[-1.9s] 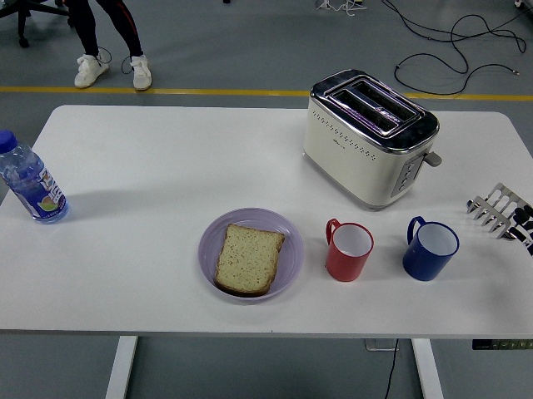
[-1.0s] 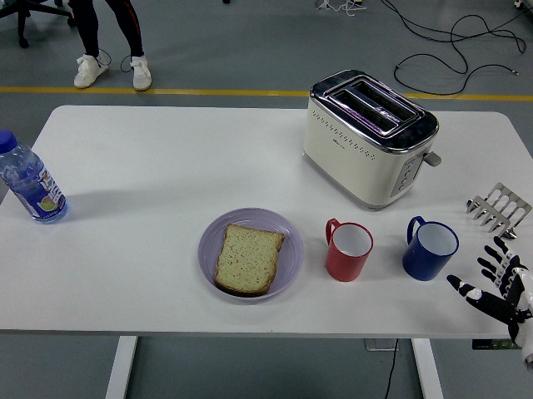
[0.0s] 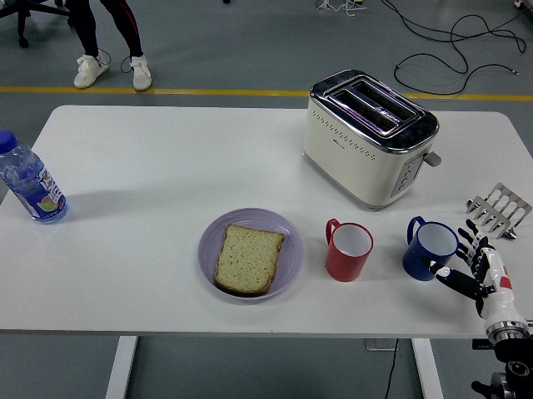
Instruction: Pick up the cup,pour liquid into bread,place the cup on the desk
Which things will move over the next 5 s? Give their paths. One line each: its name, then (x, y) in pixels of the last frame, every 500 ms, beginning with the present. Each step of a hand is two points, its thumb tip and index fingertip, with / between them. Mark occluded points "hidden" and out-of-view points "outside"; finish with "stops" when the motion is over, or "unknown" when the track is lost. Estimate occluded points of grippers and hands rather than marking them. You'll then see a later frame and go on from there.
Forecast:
blue mug: (430, 250) (430, 250) (430, 250) (430, 250) (430, 250) (431, 250) (440, 241) (445, 222) (442, 211) (437, 201) (403, 190)
black and white robot hand: (421, 258)/(466, 220) (412, 255)/(457, 220) (406, 254)/(452, 221) (404, 249)/(446, 218) (404, 249)/(442, 220) (408, 247)/(442, 224) (417, 236)/(452, 219) (420, 217)/(459, 201) (416, 208)/(458, 190) (409, 200)/(449, 177) (376, 198)/(412, 160)

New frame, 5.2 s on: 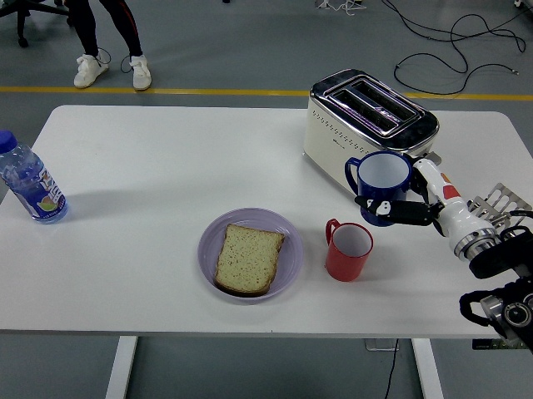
blue mug: (382, 186) (324, 182) (289, 182) (283, 185) (294, 187) (279, 184) (291, 171) (343, 164) (415, 164) (434, 183) (444, 200)
black and white robot hand: (356, 199)/(390, 154) (303, 208)/(322, 154) (277, 211)/(279, 155) (280, 212)/(263, 163) (295, 211)/(270, 170) (273, 212)/(259, 161) (277, 196)/(289, 140) (319, 178)/(353, 130) (387, 169)/(429, 136) (407, 185)/(449, 160) (417, 203)/(458, 179)

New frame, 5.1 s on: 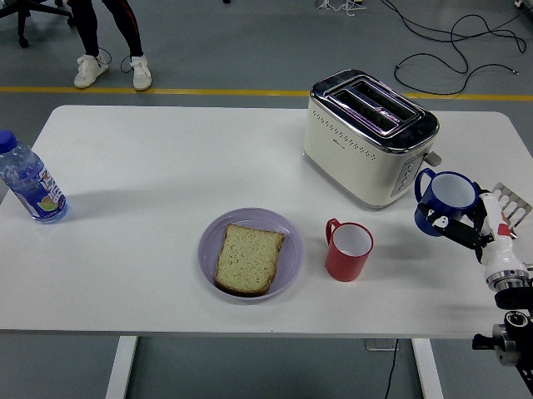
blue mug: (446, 203) (454, 214) (454, 228) (449, 240) (441, 248) (439, 249) stops
black and white robot hand: (419, 205)/(459, 182) (428, 215)/(467, 196) (429, 227)/(467, 210) (424, 238)/(461, 220) (418, 246)/(453, 226) (416, 247)/(451, 226) (413, 249)/(448, 227) (412, 251)/(447, 228) (413, 252)/(447, 225) (413, 252)/(447, 220) (411, 255)/(453, 215)

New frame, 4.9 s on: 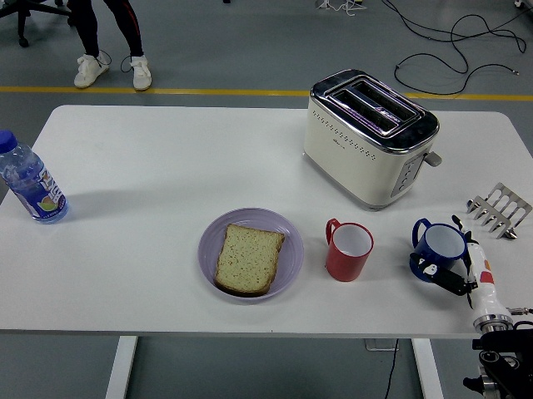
black and white robot hand: (411, 254)/(453, 215) (412, 261)/(454, 213) (416, 256)/(460, 209) (416, 252)/(462, 199) (425, 218)/(482, 161) (422, 193)/(481, 135) (411, 175)/(465, 116) outside outside outside outside

